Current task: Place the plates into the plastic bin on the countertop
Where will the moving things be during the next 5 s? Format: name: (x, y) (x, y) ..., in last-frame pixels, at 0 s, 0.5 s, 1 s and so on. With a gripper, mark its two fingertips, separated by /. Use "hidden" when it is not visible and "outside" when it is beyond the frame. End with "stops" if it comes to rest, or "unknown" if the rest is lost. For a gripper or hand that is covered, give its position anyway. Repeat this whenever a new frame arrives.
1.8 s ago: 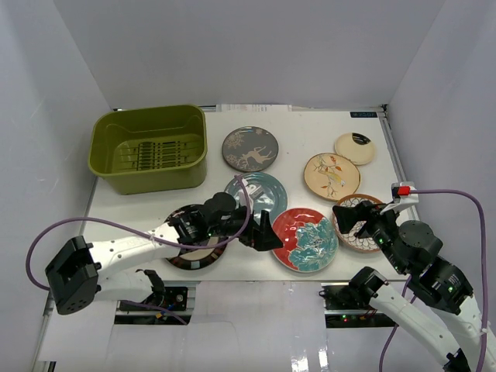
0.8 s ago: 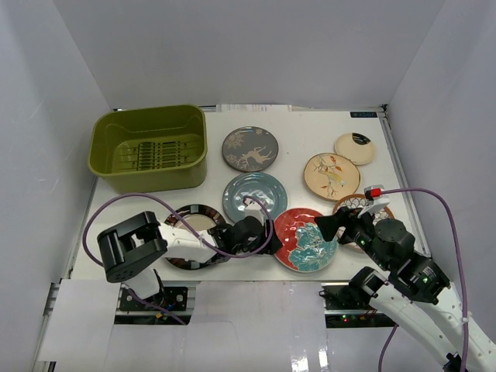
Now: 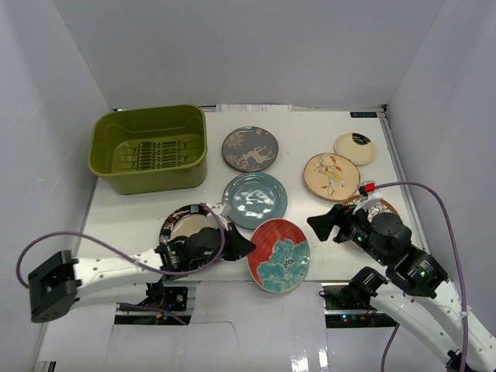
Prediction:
red plate with teal flower: (279, 256) (246, 191) (206, 137) (171, 125) (152, 135) (158, 147) (162, 153) (167, 153) (167, 153) (167, 153) hidden
beige plate with dark striped rim: (194, 236) (194, 236) (194, 236) (194, 236) (194, 236) (194, 236) (194, 236) (194, 236) (196, 234) (199, 213) (178, 163)
robot's left gripper: (253, 244)/(255, 245) (212, 189)/(214, 189) (191, 99)/(193, 98) (132, 107)/(134, 106) (124, 129)/(125, 128) (129, 140)/(130, 137) (127, 147)/(141, 130) (132, 130)/(148, 117) (183, 182)/(197, 187) (155, 160)/(175, 185) (167, 158)/(184, 170)
robot's right gripper: (308, 218)/(326, 215) (306, 210)/(324, 207) (285, 219)/(301, 215) (285, 220)/(300, 215) (276, 222)/(291, 216) (242, 245)/(258, 237) (224, 244)/(241, 243) (216, 242)/(226, 245) (216, 241)/(216, 241) (225, 212)/(225, 212) (199, 130)/(199, 130)

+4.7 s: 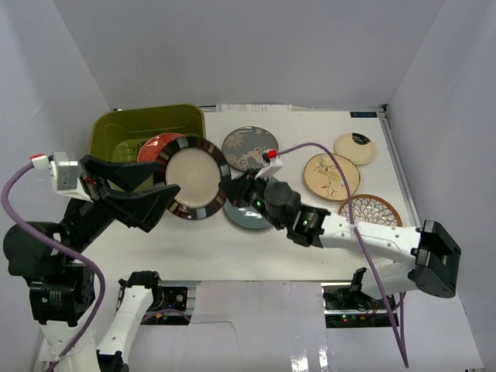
beige plate with dark striped rim: (192, 177) (172, 156) (157, 141) (164, 150) (171, 153) stops
plain teal plate: (255, 201) (255, 201) (255, 201) (255, 201) (255, 201) (255, 201) (255, 201) (255, 201) (254, 208) (256, 208) (266, 194)
robot's left gripper: (159, 160)/(178, 181) (166, 150)/(183, 161) (171, 151)/(187, 156) (165, 164)/(183, 157) (179, 197)/(193, 191) (206, 224)/(219, 216) (217, 221)/(230, 212) (229, 212)/(233, 207) (229, 215)/(230, 214) (227, 213)/(227, 212) (236, 188)/(236, 188)
robot's right gripper: (221, 181)/(221, 181) (186, 128)/(186, 128) (176, 143)/(177, 143) (166, 141)/(186, 144) (211, 131)/(232, 131) (328, 195)/(336, 197) (347, 212)/(356, 217) (357, 213)/(374, 228) (342, 182)/(366, 197) (350, 187)/(366, 195) (351, 173)/(364, 180)

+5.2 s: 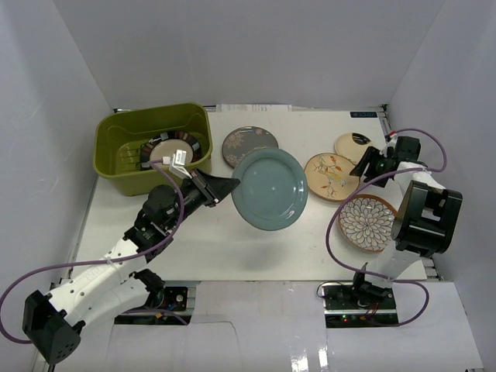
green plastic bin: (153, 148) (153, 148) (153, 148) (153, 148) (153, 148) (151, 149) (153, 156) (160, 167) stops
beige plate with dark striped rim: (171, 153) (171, 153) (171, 153) (171, 153) (171, 153) (171, 153) hidden (177, 173) (183, 172) stops
plain teal plate: (270, 188) (269, 170) (269, 167) (233, 147) (183, 115) (167, 121) (173, 146) (178, 160) (155, 157) (152, 166) (150, 171)
robot's left gripper: (237, 179)/(238, 179) (237, 160)/(237, 160) (235, 159)/(236, 159) (191, 144)/(210, 138) (128, 146)/(155, 135) (144, 145)/(172, 136) (142, 148)/(169, 140) (147, 150)/(173, 143) (158, 147)/(184, 143) (159, 149)/(184, 145) (151, 159)/(178, 154)
robot's right gripper: (351, 173)/(364, 179) (321, 146)/(332, 145) (289, 172)/(291, 167) (262, 152)/(262, 152) (186, 113)/(186, 113) (182, 128)/(183, 128) (191, 154)/(192, 154) (194, 164)/(195, 164) (172, 160)/(173, 160) (167, 165)/(189, 165) (195, 151)/(210, 150)

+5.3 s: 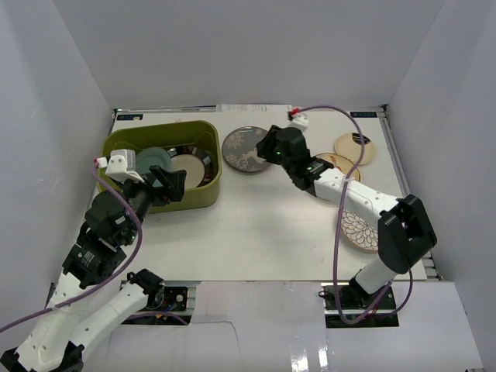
gray reindeer plate: (250, 149) (250, 147) (255, 142) (231, 123) (182, 141) (171, 165) (176, 168) stops
tan plate with bird and leaves: (332, 177) (332, 177) (332, 177) (332, 177) (332, 177) (332, 177) (332, 177) (332, 177) (332, 176) (317, 182) (280, 178)
robot's left gripper: (157, 172)/(184, 170) (167, 176)/(194, 175) (174, 178)/(200, 180) (168, 163)/(192, 165) (152, 151)/(175, 155) (161, 152)/(184, 155) (202, 163)/(223, 160) (283, 194)/(300, 193) (298, 184)/(314, 181) (305, 175)/(305, 175) (258, 181)/(258, 181)
robot's right gripper: (256, 145)/(266, 148) (267, 159)/(279, 169) (272, 153)/(272, 153) (279, 109)/(279, 109) (192, 142)/(192, 142) (183, 152)/(197, 154) (239, 130)/(251, 132) (346, 155)/(352, 158) (336, 170)/(342, 172) (327, 180)/(333, 181) (323, 176)/(332, 178)

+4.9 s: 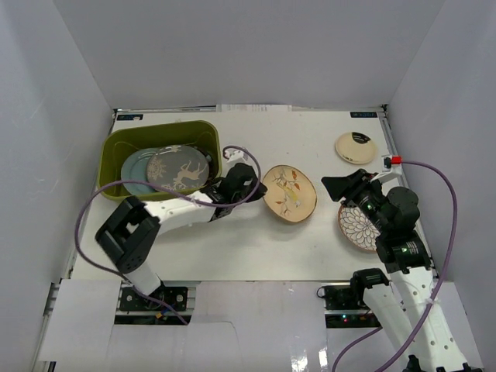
tan plate with bird and leaves: (289, 194) (234, 140) (165, 135) (171, 158) (173, 169) (183, 167) stops
small cream plate with black patch: (356, 148) (356, 148) (356, 148) (356, 148) (356, 148) (356, 148) (356, 148) (356, 148) (353, 147) (347, 146) (347, 120)
robot's left gripper: (265, 187)/(265, 187) (196, 132)/(196, 132) (136, 144)/(136, 144) (147, 168)/(147, 168) (142, 178)/(149, 168) (128, 165)/(145, 148) (150, 146)/(169, 140) (206, 185)/(216, 195) (248, 223)/(261, 231) (276, 233)/(295, 239) (309, 221)/(328, 226)
robot's right gripper: (323, 177)/(333, 179) (321, 175)/(330, 177) (319, 177)/(328, 179) (315, 185)/(324, 187) (315, 186)/(325, 189) (317, 185)/(327, 189) (326, 174)/(337, 180) (361, 156)/(371, 167) (371, 160)/(378, 170) (363, 154)/(363, 154) (367, 121)/(367, 121)

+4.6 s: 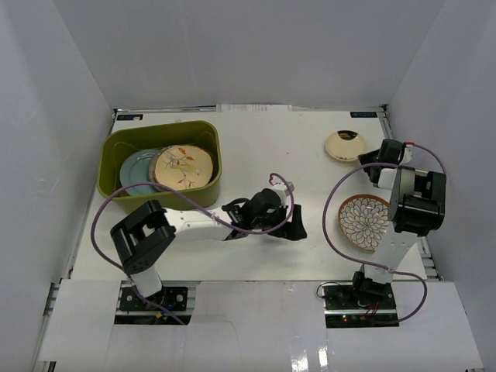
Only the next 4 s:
petal-patterned plate with orange rim: (370, 223) (370, 223) (358, 228) (326, 216) (234, 176) (172, 158) (177, 168) (187, 166) (187, 165)
small cream plate with black patch: (346, 146) (348, 113) (342, 113) (342, 97) (302, 91) (233, 113) (179, 139) (179, 149) (183, 159)
robot's left gripper: (285, 230)/(306, 235) (316, 220)/(334, 223) (343, 216)/(344, 217) (302, 214)/(302, 214) (183, 132)/(183, 132) (152, 175)/(152, 175) (149, 180)/(154, 174) (113, 165)/(130, 146) (140, 162)/(157, 150)
robot's right gripper: (360, 155)/(360, 155) (369, 122)/(369, 122) (361, 136)/(361, 136) (372, 105)/(372, 105) (363, 92)/(363, 92) (248, 111)/(248, 111) (199, 132)/(199, 132) (200, 141)/(200, 141) (187, 153)/(205, 151)

